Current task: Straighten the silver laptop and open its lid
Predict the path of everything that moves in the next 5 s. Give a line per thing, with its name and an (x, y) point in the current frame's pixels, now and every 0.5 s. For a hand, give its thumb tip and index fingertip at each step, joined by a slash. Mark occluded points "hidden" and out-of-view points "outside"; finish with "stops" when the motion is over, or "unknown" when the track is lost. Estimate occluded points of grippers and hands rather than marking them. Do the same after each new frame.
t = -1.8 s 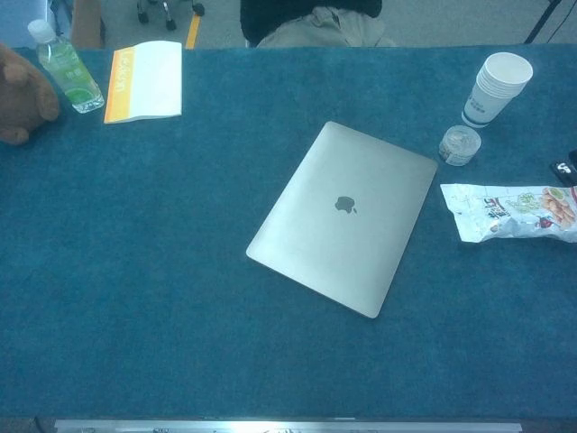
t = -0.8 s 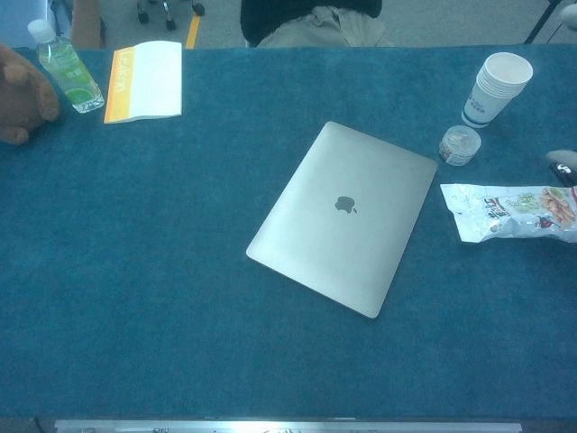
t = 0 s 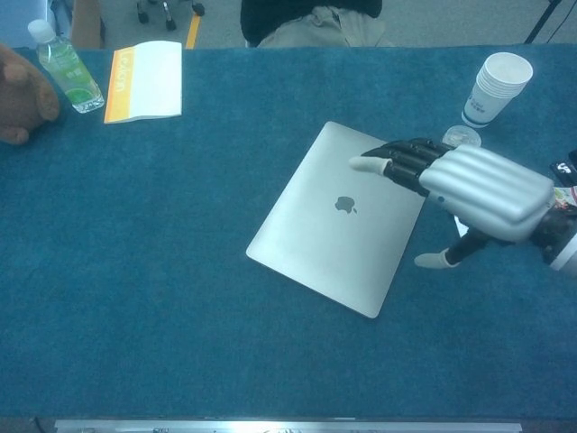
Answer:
silver laptop: (343, 215) (343, 215) (343, 215) (343, 215) (334, 211) (321, 200) (311, 186) (305, 179) stops
left robot hand: outside outside outside outside outside outside outside outside (8, 173)/(41, 76) (48, 176)/(84, 87) (31, 174)/(62, 83)
right robot hand: (417, 261)/(352, 163) (412, 287)/(341, 207) (400, 289)/(333, 215) (394, 291)/(329, 220) (368, 289)/(302, 218) (331, 278)/(267, 208) (297, 258)/(236, 186) (294, 222)/(239, 140) (373, 160)/(336, 52) (429, 134)/(405, 17) (396, 130)/(368, 47)

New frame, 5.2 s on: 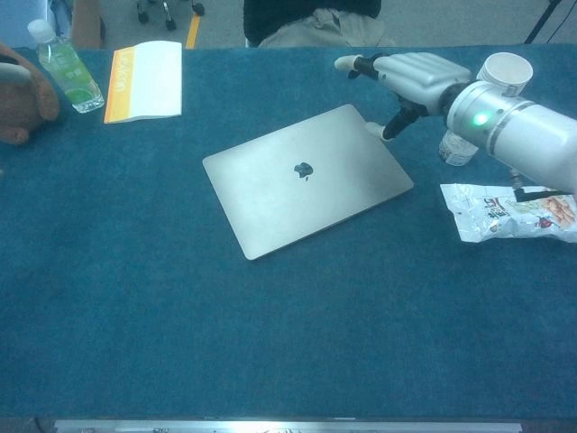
silver laptop: (305, 179) (305, 179) (305, 179) (305, 179) (305, 179) (305, 179) (305, 180) (304, 193) (303, 204) stops
right robot hand: (367, 126)/(336, 65) (326, 119)/(298, 80) (309, 121)/(287, 88) (308, 123)/(287, 92) (316, 120)/(294, 88) (318, 120)/(296, 88) (319, 123)/(296, 93) (322, 134)/(298, 103) (338, 138)/(310, 105) (349, 138)/(323, 105) (339, 143)/(315, 111)

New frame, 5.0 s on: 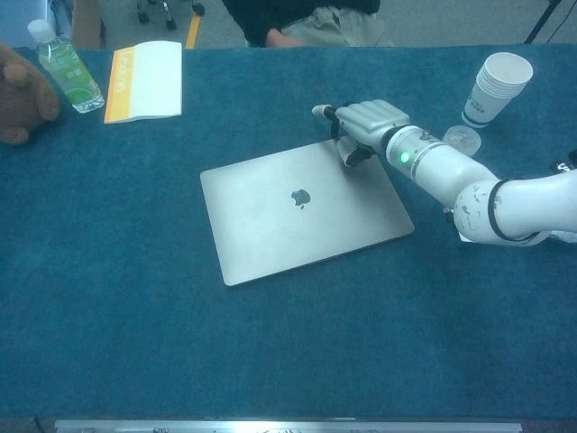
silver laptop: (303, 207) (304, 213) (305, 222) (306, 226) (306, 226) (306, 226) (306, 226) (306, 226) (306, 226) (306, 226) (302, 221)
right robot hand: (339, 143)/(315, 111) (345, 150)/(318, 118) (357, 162)/(329, 127) (369, 175)/(333, 121) (388, 197)/(338, 116) (413, 226)/(358, 144) (366, 282)/(298, 204) (320, 288)/(254, 219) (314, 290)/(250, 226) (308, 290)/(245, 227) (301, 282)/(243, 228)

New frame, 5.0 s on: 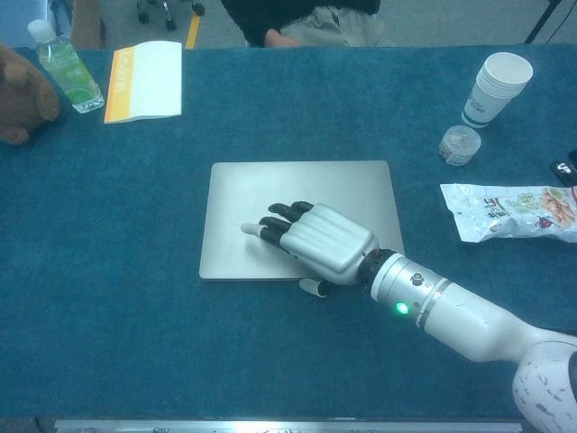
silver laptop: (302, 221) (298, 212) (295, 201) (294, 193) (294, 188) (294, 185) stops
left robot hand: outside outside outside outside outside (14, 309)/(68, 237) (49, 309)/(115, 240) (89, 309)/(155, 245) (120, 306)/(185, 246) (144, 292)/(206, 235) (159, 283)/(217, 229)
right robot hand: (301, 282)/(243, 228) (290, 265)/(238, 224) (286, 245)/(232, 203) (285, 229)/(231, 186) (283, 220)/(229, 176) (280, 214)/(227, 170) (278, 208)/(225, 164) (278, 206)/(225, 162) (278, 204)/(225, 161) (280, 201)/(227, 156) (281, 197)/(228, 152)

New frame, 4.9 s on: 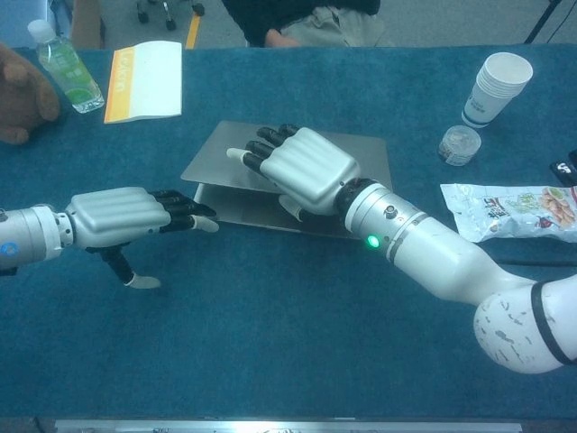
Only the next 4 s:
silver laptop: (295, 180) (295, 180) (296, 180) (296, 180) (296, 152) (298, 129) (301, 118) stops
left robot hand: (158, 283)/(216, 228) (164, 284)/(220, 231) (164, 286)/(219, 234) (162, 286)/(219, 235) (164, 286)/(220, 235) (164, 286)/(220, 235) (161, 283)/(218, 231) (139, 256)/(193, 197) (82, 192)/(124, 115)
right robot hand: (281, 198)/(228, 152) (281, 195)/(228, 149) (286, 184)/(234, 137) (298, 145)/(250, 93) (327, 93)/(286, 35) (364, 47)/(328, 6) (395, 17)/(362, 0) (400, 14)/(372, 0) (471, 21)/(446, 0)

